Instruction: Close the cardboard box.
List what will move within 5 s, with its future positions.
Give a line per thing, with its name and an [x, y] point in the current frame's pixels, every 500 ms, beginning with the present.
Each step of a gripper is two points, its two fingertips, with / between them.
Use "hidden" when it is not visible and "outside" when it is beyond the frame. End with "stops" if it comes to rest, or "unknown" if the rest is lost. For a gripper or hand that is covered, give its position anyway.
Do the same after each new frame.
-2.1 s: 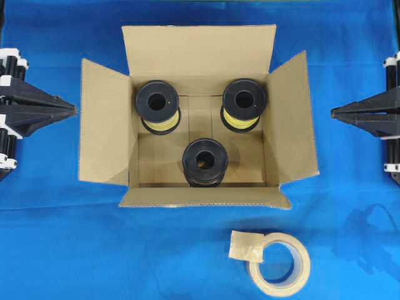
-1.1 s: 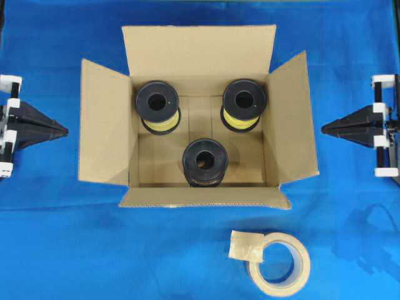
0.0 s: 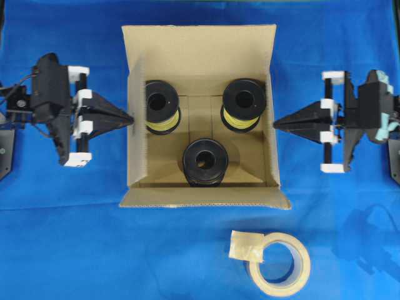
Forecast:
cardboard box: [202, 119] [202, 119] [202, 119] [202, 119] [202, 115] [202, 115] [202, 115] [202, 115] [202, 114] [201, 111] [201, 110]
robot's left gripper: [132, 120]/[132, 123] [160, 120]/[161, 122] [169, 123]/[169, 125] [200, 95]/[200, 97] [224, 71]/[224, 74] [225, 74]/[226, 77] [227, 67]/[227, 70] stops
robot's right gripper: [277, 127]/[277, 122] [247, 129]/[247, 125] [242, 129]/[242, 125] [240, 128]/[241, 124] [240, 128]/[241, 124] [240, 128]/[241, 124] [250, 135]/[250, 130] [297, 225]/[295, 219] [285, 250]/[283, 245] [274, 199]/[272, 193] [265, 161]/[264, 156]

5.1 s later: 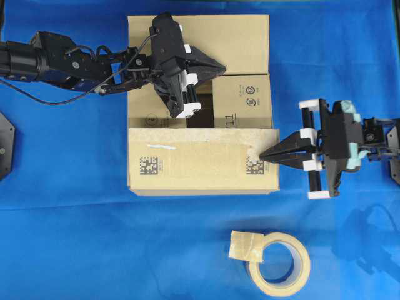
cardboard box: [201, 110] [201, 110] [201, 110] [201, 110] [201, 110] [201, 111] [202, 125] [202, 134] stops
robot's left gripper: [224, 68]/[225, 70] [225, 69]/[226, 71] [224, 50]/[224, 53] outside outside [199, 6]/[200, 8] [199, 58]/[199, 61] [186, 111]/[186, 114] [182, 120]/[182, 123] [181, 123]/[181, 125] [181, 127]/[181, 130]
robot's right gripper: [264, 161]/[263, 156] [261, 161]/[261, 156] [260, 161]/[260, 156] [259, 160]/[259, 155] [259, 159]/[258, 155] [258, 159]/[258, 154] [258, 157]/[258, 152] [258, 156]/[258, 151] [258, 150]/[258, 146] [257, 132]/[257, 128] [257, 128]/[257, 124]

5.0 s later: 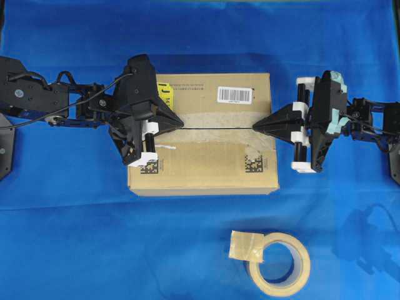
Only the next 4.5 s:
robot's left gripper: [181, 127]/[181, 130] [167, 125]/[167, 127] [145, 125]/[145, 128] [146, 127]/[146, 129] stops

